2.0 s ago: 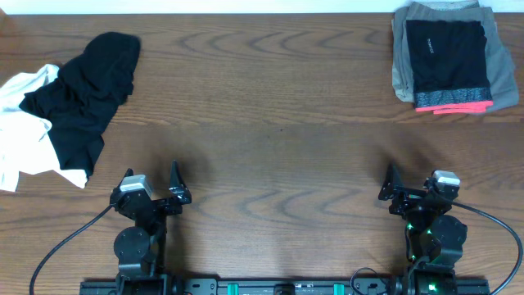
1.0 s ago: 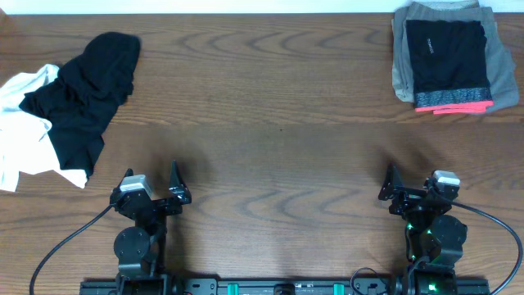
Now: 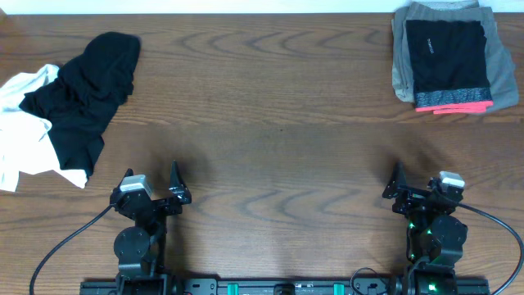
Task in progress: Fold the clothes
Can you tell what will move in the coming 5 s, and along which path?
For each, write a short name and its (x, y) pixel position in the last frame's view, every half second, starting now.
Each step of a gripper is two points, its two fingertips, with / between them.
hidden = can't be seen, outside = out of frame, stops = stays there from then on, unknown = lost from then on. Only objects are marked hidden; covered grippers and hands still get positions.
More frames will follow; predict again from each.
white t-shirt: (33, 129) (33, 129) (33, 129) (33, 129) (33, 129) (33, 129) (33, 129) (33, 129) (33, 129) (34, 107) (69, 93)
robot's left gripper: (134, 170)/(176, 164) (134, 171)/(175, 164) (130, 154)/(172, 146) (131, 118)/(176, 112) (143, 107)/(183, 102) (40, 127)/(72, 99) outside/(12, 107) (11, 144)/(28, 119) (8, 126)/(9, 125) outside outside
robot's right gripper: (398, 164)/(439, 173) (398, 155)/(440, 160) (400, 114)/(446, 114) (360, 86)/(400, 80) (341, 81)/(378, 68) (339, 83)/(375, 71) (337, 88)/(373, 76) (335, 93)/(369, 83) (334, 89)/(368, 80) (324, 89)/(358, 77) (322, 90)/(355, 78)

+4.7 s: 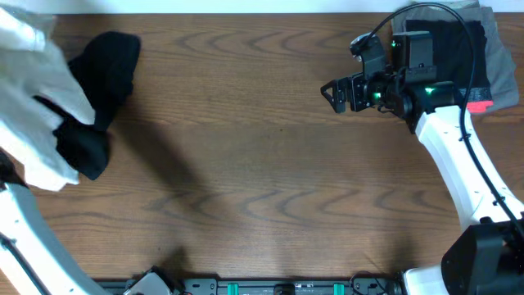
white t-shirt: (34, 98) (93, 90) (151, 82) (209, 74) (216, 78) (219, 80) (229, 86) (245, 93) (268, 91) (276, 88) (280, 111)
robot's left gripper: outside outside outside outside (208, 14)/(208, 13) (215, 23)/(216, 23) (212, 68)/(213, 68) (213, 72)/(215, 72) (248, 65)/(249, 66) (225, 61)/(226, 61) (177, 119)/(178, 120)
robot's right gripper: (322, 89)/(356, 78) (321, 89)/(353, 78) (322, 89)/(353, 74) (295, 86)/(317, 57) (255, 83)/(269, 56) (253, 71)/(254, 71) (289, 52)/(289, 52) (330, 57)/(330, 57) (369, 53)/(369, 53) (372, 57)/(372, 57) (389, 89)/(389, 89)

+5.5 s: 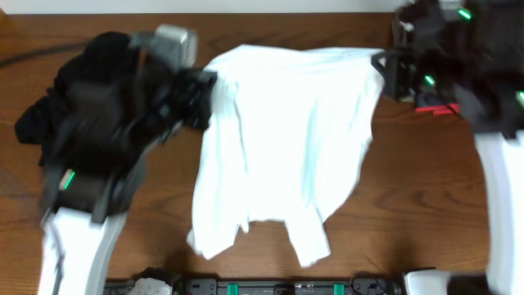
white t-shirt: (283, 141) (280, 128) (285, 137) (288, 141) (288, 141) (288, 141) (288, 141) (287, 139) (281, 135) (289, 122) (317, 114)
robot's left gripper: (214, 68)/(215, 69) (221, 54)/(240, 56) (205, 102)/(245, 110) (247, 140)/(276, 157) (242, 161)/(271, 173) (249, 168)/(273, 178) (260, 177)/(270, 182) (250, 176)/(251, 176) (218, 126)/(218, 126) (186, 74)/(187, 75) (119, 33)/(120, 33)
robot's right gripper: (374, 57)/(374, 57) (355, 48)/(355, 48) (369, 55)/(369, 55) (368, 58)/(368, 58) (370, 60)/(370, 60) (370, 61)/(370, 61) (370, 62)/(370, 62) (370, 63)/(370, 63) (371, 64)/(371, 64) (384, 59)/(384, 59) (421, 42)/(421, 42)

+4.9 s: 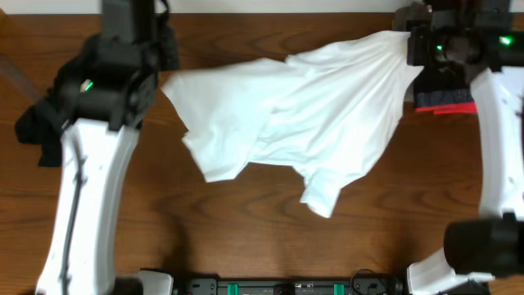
white t-shirt: (300, 111) (366, 122) (358, 129) (355, 130) (355, 130) (355, 130) (355, 130) (353, 128) (349, 124) (311, 101) (287, 100)
robot's left gripper: (141, 34)/(142, 34) (112, 47)/(114, 47) (201, 50)/(226, 55) (261, 82)/(281, 91) (272, 88)/(291, 100) (270, 88)/(291, 100) (274, 94)/(286, 100) (280, 96)/(280, 97) (269, 72)/(269, 72) (189, 27)/(190, 28) (146, 35)/(147, 35)
robot's right gripper: (412, 42)/(412, 42) (441, 43)/(441, 43) (422, 50)/(422, 50) (416, 52)/(416, 52) stops

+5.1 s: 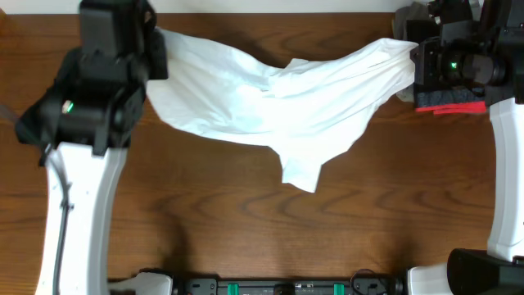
white t-shirt: (280, 100) (264, 105) (274, 128) (268, 113) (283, 98) (279, 97) (277, 97) stops
robot's left gripper: (129, 40)/(130, 40) (56, 68)/(57, 68) (34, 101)/(36, 100) (81, 77)/(82, 76) (118, 54)/(119, 54) (136, 38)/(143, 33) (120, 52)/(159, 41) (130, 102)/(169, 93) (140, 123)/(169, 114) (151, 126)/(172, 121) (163, 124)/(164, 124)
robot's right gripper: (412, 54)/(412, 54) (440, 60)/(440, 60) (483, 86)/(483, 86) (444, 55)/(444, 55) (398, 33)/(398, 33) (375, 17)/(376, 17) (361, 24)/(396, 28) (338, 80)/(371, 86) (329, 99)/(360, 101) (330, 102)/(357, 104) (331, 103)/(356, 104)

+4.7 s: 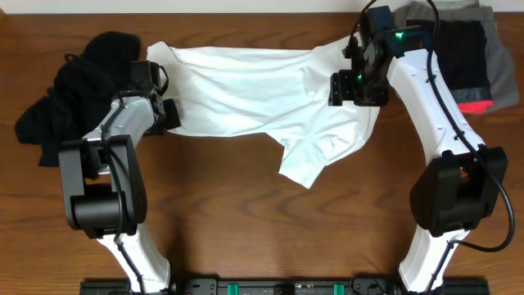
white t-shirt: (277, 97) (273, 101) (264, 110) (265, 110) (266, 110) (267, 112) (268, 115) stops
robot's left gripper: (155, 124)/(171, 120) (160, 145)/(161, 145) (136, 130)/(137, 130) (136, 130)/(137, 130) (136, 132)/(137, 131) (136, 134)/(137, 134) stops
robot's right gripper: (330, 102)/(357, 104) (334, 104)/(358, 105) (351, 120)/(373, 122) (339, 152)/(352, 154) (345, 156)/(345, 156) (369, 153)/(369, 153) (365, 138)/(374, 140) (312, 165)/(326, 163) (300, 195)/(318, 191) (304, 193)/(319, 191) (316, 195)/(316, 195)

